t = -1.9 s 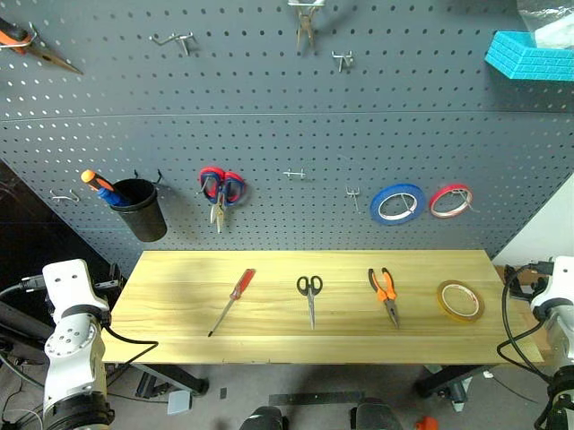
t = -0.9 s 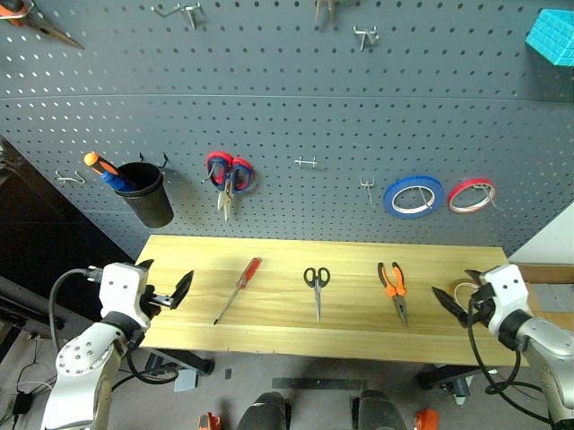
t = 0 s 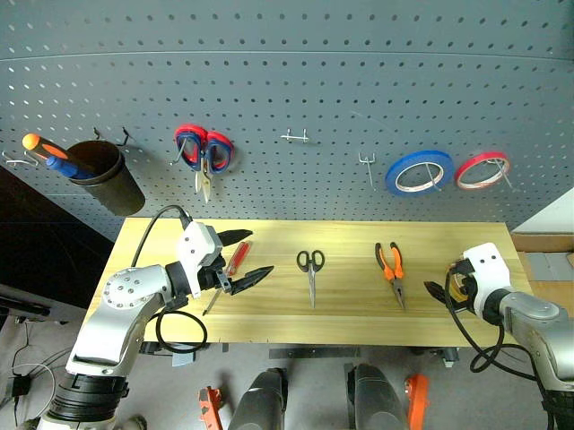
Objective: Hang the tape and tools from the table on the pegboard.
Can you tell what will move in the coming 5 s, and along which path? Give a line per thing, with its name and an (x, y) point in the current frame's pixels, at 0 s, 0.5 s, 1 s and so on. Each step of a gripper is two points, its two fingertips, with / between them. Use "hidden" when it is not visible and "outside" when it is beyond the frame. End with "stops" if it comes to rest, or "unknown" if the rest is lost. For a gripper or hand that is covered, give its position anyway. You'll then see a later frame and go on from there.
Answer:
yellow tape roll: (468, 283) (468, 279) (467, 275) (468, 273) (469, 271) (425, 228) (379, 192) (355, 183) (348, 180) (341, 176) (337, 174)
orange-handled pliers: (391, 271) (390, 271) (386, 269) (384, 268) (382, 268) (380, 268) (379, 267) (378, 267) (376, 266) (375, 266) (371, 265)
small black scissors: (310, 272) (309, 271) (305, 271) (304, 271) (303, 271) (301, 271) (300, 271) (299, 271) (298, 271) (297, 269) (293, 269)
red-handled screwdriver: (231, 273) (228, 273) (224, 275) (223, 275) (222, 276) (220, 276) (219, 276) (218, 276) (217, 276) (215, 276) (212, 277)
left gripper: (253, 232)/(274, 266) (265, 225)/(283, 263) (269, 228)/(285, 268) (270, 228)/(285, 270) (271, 229)/(285, 272) (271, 219)/(287, 260) (260, 211)/(279, 249) (255, 202)/(276, 239) (247, 206)/(268, 244) (245, 216)/(262, 255) (246, 221)/(260, 261)
right gripper: (424, 282)/(457, 267) (430, 282)/(461, 264) (433, 278)/(466, 269) (444, 284)/(466, 276) (455, 290)/(466, 284) (400, 255)/(409, 246) (358, 222)/(366, 212) (339, 212)/(347, 203) (335, 252)/(353, 226) (342, 264)/(380, 244) (351, 259)/(389, 251)

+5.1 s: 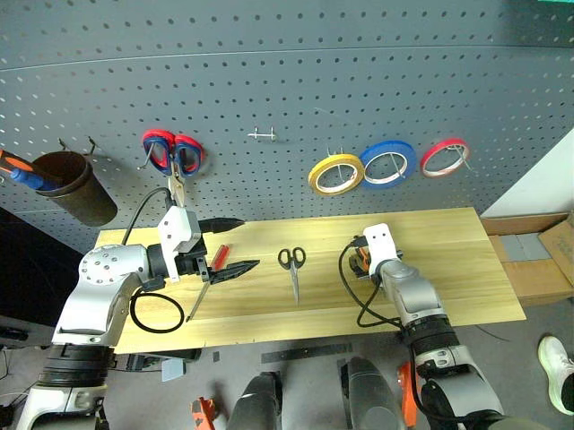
orange-handled pliers: (370, 264) (368, 264) (361, 272) (326, 237) (317, 154) (260, 69) (236, 62) (231, 81) (250, 122) (260, 127) (264, 128)
left gripper: (246, 221)/(260, 261) (248, 224)/(263, 262) (224, 220)/(248, 254) (189, 206)/(222, 232) (193, 202)/(225, 230) (191, 207)/(224, 233) (189, 203)/(224, 230) (189, 200)/(225, 227) (191, 196)/(228, 223) (195, 195)/(230, 222) (211, 218)/(248, 240)
right gripper: (352, 259)/(387, 252) (362, 261)/(376, 257) (352, 273)/(368, 268) (313, 236)/(344, 219) (300, 159)/(334, 136) (240, 78)/(281, 56) (217, 70)/(258, 40) (213, 90)/(252, 61) (237, 131)/(268, 106) (235, 124)/(283, 91) (264, 185)/(299, 147)

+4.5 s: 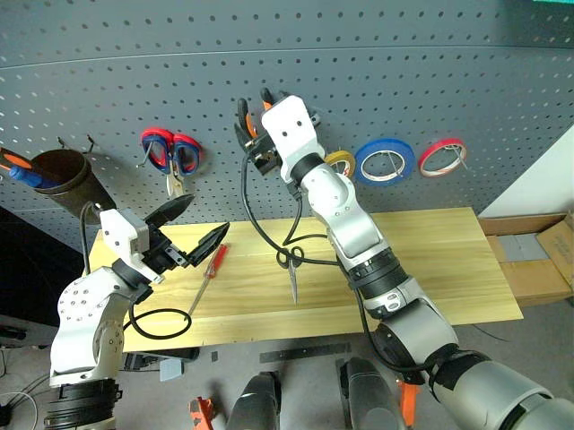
yellow tape roll: (334, 175) (335, 174) (337, 174) (339, 174) (340, 174) (341, 175) (343, 175) (347, 174) stops
orange-handled pliers: (260, 127) (264, 128) (268, 129) (270, 129) (272, 129) (273, 130) (276, 130) (280, 129) stops
small black scissors: (291, 269) (293, 268) (295, 268) (296, 268) (297, 268) (297, 268) (299, 268) (301, 267) (302, 266) (303, 266) (299, 264)
red-handled screwdriver: (209, 278) hidden hidden (215, 272) (216, 272) (217, 272) (219, 272) stops
left gripper: (195, 195)/(230, 222) (211, 218)/(248, 240) (228, 241)/(266, 257) (253, 262)/(291, 272) (275, 271)/(308, 277) (267, 268)/(291, 271) (267, 266)/(282, 268) (267, 262)/(289, 262) (279, 267)/(306, 268) (289, 271)/(314, 273) (294, 271)/(302, 271)
right gripper: (235, 124)/(283, 91) (264, 185)/(299, 147) (294, 247)/(315, 203) (314, 292)/(327, 245) (323, 301)/(333, 253) (335, 294)/(347, 250) (352, 284)/(367, 246) (356, 290)/(369, 251) (362, 297)/(372, 256) (373, 300)/(382, 262) (372, 301)/(381, 262)

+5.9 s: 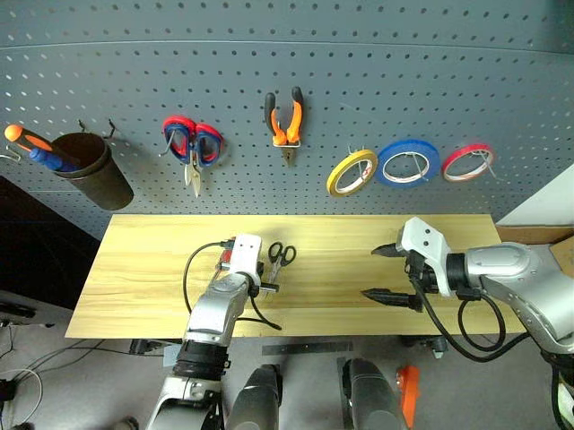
small black scissors: (278, 264) (280, 263) (278, 263) (278, 263) (279, 263) (279, 263) (281, 264) (265, 255) (225, 231) (185, 208) (181, 178)
left gripper: (252, 266)/(261, 267) (242, 259)/(269, 265) (249, 264)/(278, 272) (255, 265)/(284, 273) (260, 264)/(290, 271) (263, 265)/(287, 271) (269, 267)/(280, 271) (255, 258)/(262, 261) (217, 233)/(224, 236) (178, 209)/(186, 211) (176, 181)/(184, 183)
right gripper: (361, 292)/(371, 253) (356, 285)/(367, 244) (351, 288)/(362, 248) (349, 291)/(360, 251) (349, 293)/(360, 253) (347, 293)/(359, 253) (346, 293)/(358, 253) (345, 282)/(358, 241) (343, 258)/(360, 213) (341, 234)/(362, 185) (340, 232)/(358, 183)

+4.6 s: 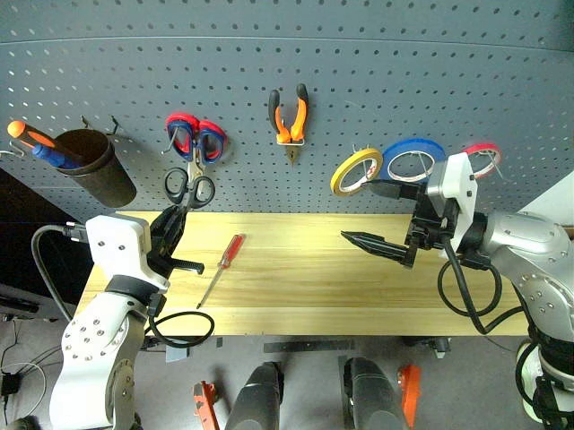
yellow tape roll: (356, 172) (357, 173) (356, 174) (354, 174) (355, 174) (345, 173) (335, 172) (338, 172) (351, 175) stops
orange-handled pliers: (290, 123) (291, 124) (291, 125) (289, 125) (290, 125) (277, 126) (264, 127) (268, 127) (286, 128) stops
small black scissors: (185, 204) (180, 171) (173, 168) (187, 166) (190, 162) (177, 163) (165, 164) (169, 164) (187, 162) stops
red-handled screwdriver: (224, 266) (225, 267) (224, 268) (223, 268) (223, 268) (210, 275) (197, 282) (165, 251) (114, 170) (60, 72) (44, 73)
left gripper: (178, 205)/(187, 208) (175, 175)/(184, 176) (169, 171)/(178, 173) (171, 192)/(201, 193) (184, 248)/(221, 253) (185, 254)/(214, 259) (186, 261)/(208, 265) (161, 226)/(177, 227) (100, 138)/(126, 138) (23, 24)/(48, 24) (3, 21)/(29, 19)
right gripper: (341, 232)/(361, 185) (340, 232)/(357, 183) (340, 231)/(357, 182) (339, 238)/(359, 189) (322, 258)/(344, 224) (318, 259)/(340, 224) (314, 261)/(335, 224) (311, 264)/(327, 221) (311, 266)/(320, 215) (314, 269)/(321, 217) (308, 258)/(316, 204)

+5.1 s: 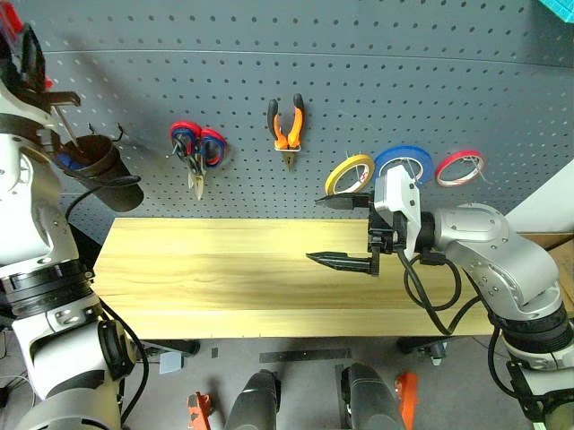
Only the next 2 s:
yellow tape roll: (349, 176) (342, 177) (340, 178) (338, 180) (342, 188)
orange-handled pliers: (286, 130) (277, 131) (274, 132) (271, 137) (278, 148)
small black scissors: (188, 161) (178, 164) (178, 166) (180, 172) (190, 179)
red-handled screwdriver: (43, 79) (75, 115) (89, 158) (93, 161) (113, 168)
left gripper: (2, 27)/(28, 24) (33, 68)/(69, 63) (33, 80)/(103, 77) (165, 89)/(226, 114) (166, 215)/(218, 223)
right gripper: (306, 255)/(315, 201) (300, 224)/(316, 171) (305, 195)/(330, 146) (330, 222)/(353, 180) (357, 249)/(387, 224)

